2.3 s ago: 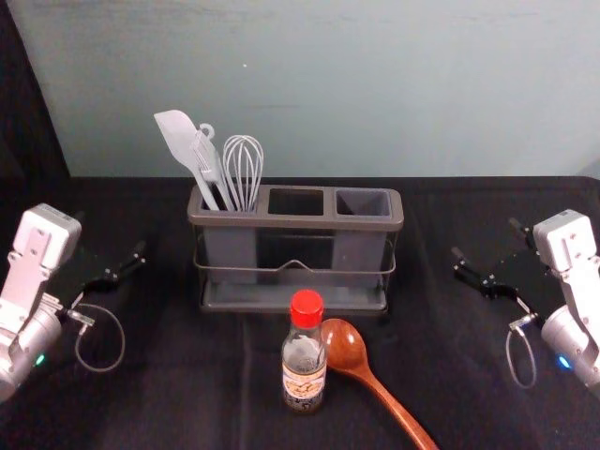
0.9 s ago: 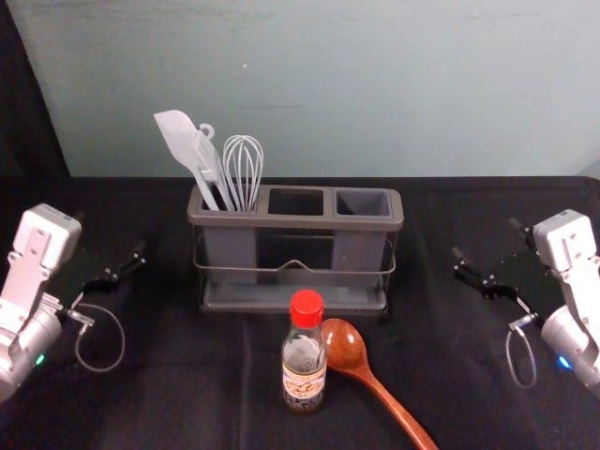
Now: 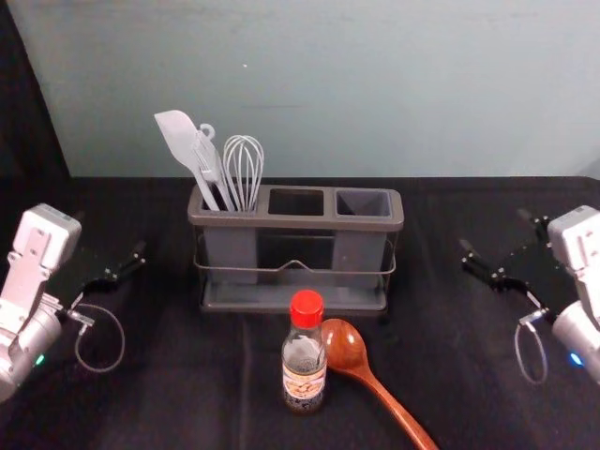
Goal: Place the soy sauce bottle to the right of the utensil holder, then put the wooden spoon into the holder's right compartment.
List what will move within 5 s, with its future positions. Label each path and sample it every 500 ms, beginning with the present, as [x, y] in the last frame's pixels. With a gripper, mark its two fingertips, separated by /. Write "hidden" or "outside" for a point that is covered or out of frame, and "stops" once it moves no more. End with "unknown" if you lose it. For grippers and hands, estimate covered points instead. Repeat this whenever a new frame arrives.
soy sauce bottle with red cap: [304, 354] [304, 354] [304, 354] [304, 354] [304, 354] [304, 354] [304, 354] [303, 355] [301, 355] [322, 359] [455, 325]
robot's right gripper: [462, 244]/[516, 214] [471, 274]/[527, 237] [410, 365]/[450, 302] [343, 378]/[376, 308] [302, 351]/[336, 290] [281, 343]/[316, 287] [283, 340]/[316, 288] [292, 325]/[308, 300] [294, 324]/[307, 302] [322, 326]/[334, 303] [455, 294]/[470, 275]

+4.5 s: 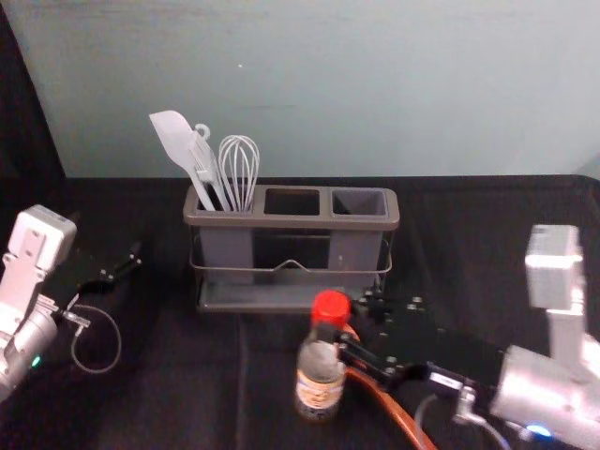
soy sauce bottle with red cap: [322, 359] [455, 325] [481, 278] [443, 248] [427, 243] [424, 244] [420, 244] stops
robot's right gripper: [322, 326]/[334, 303] [455, 294]/[470, 275] [492, 240]/[508, 229] [450, 208]/[466, 199] [430, 202]/[446, 193] [423, 203]/[439, 194] [415, 208]/[446, 189] [417, 202]/[460, 176] [434, 192]/[481, 160] [362, 305]/[404, 259] [339, 355]/[385, 323]

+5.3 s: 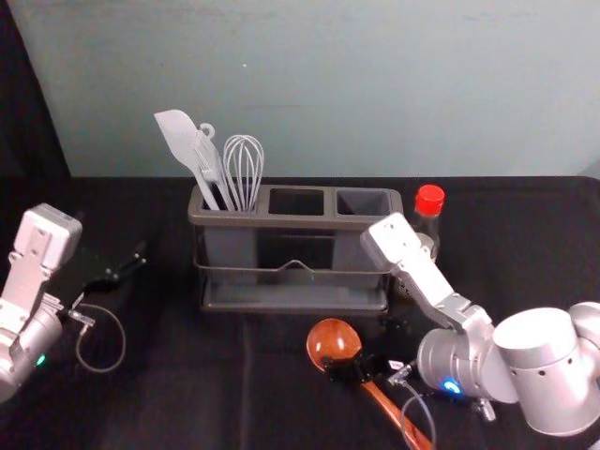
wooden spoon: [363, 379] [361, 379] [360, 379] [364, 377] [366, 376] [363, 375] [363, 375] [363, 375] [363, 375] [366, 339] [369, 294]
robot's right gripper: [324, 364]/[368, 329] [312, 357]/[354, 316] [306, 359]/[348, 318] [300, 362]/[341, 320] [303, 360]/[343, 318] [302, 359]/[343, 317] [304, 360]/[344, 317] [307, 359]/[348, 317] [303, 361]/[344, 320] [307, 357]/[340, 323] [299, 294]/[337, 251]

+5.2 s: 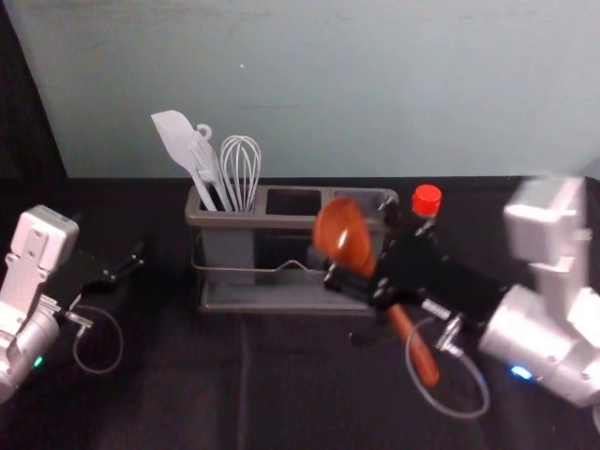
wooden spoon: [370, 276] [388, 173] [368, 124] [343, 101] [332, 115] [328, 156] [359, 187] [355, 193] [350, 200] [349, 204] [349, 205]
robot's right gripper: [314, 249]/[356, 199] [353, 124]/[403, 80] [318, 85]/[362, 46] [294, 66]/[336, 28] [280, 84]/[320, 47] [278, 128]/[315, 86] [333, 161]/[370, 117] [349, 180]/[385, 142] [346, 185]/[385, 143] [366, 172]/[416, 126] [441, 199]/[502, 169]

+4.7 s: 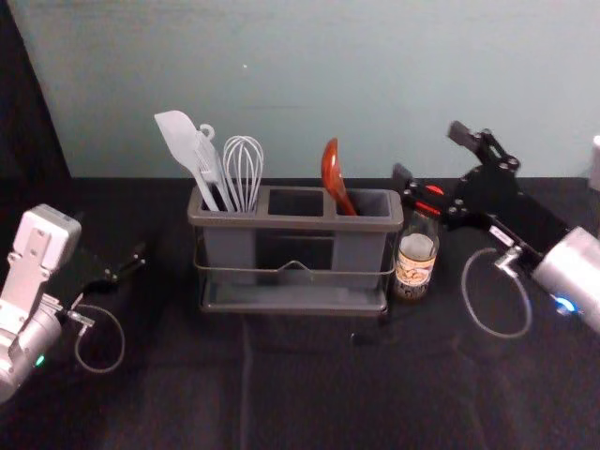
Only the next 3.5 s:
robot's right gripper: [395, 169]/[450, 127] [447, 232]/[509, 204] [445, 280]/[506, 260] [441, 287]/[502, 268] stops

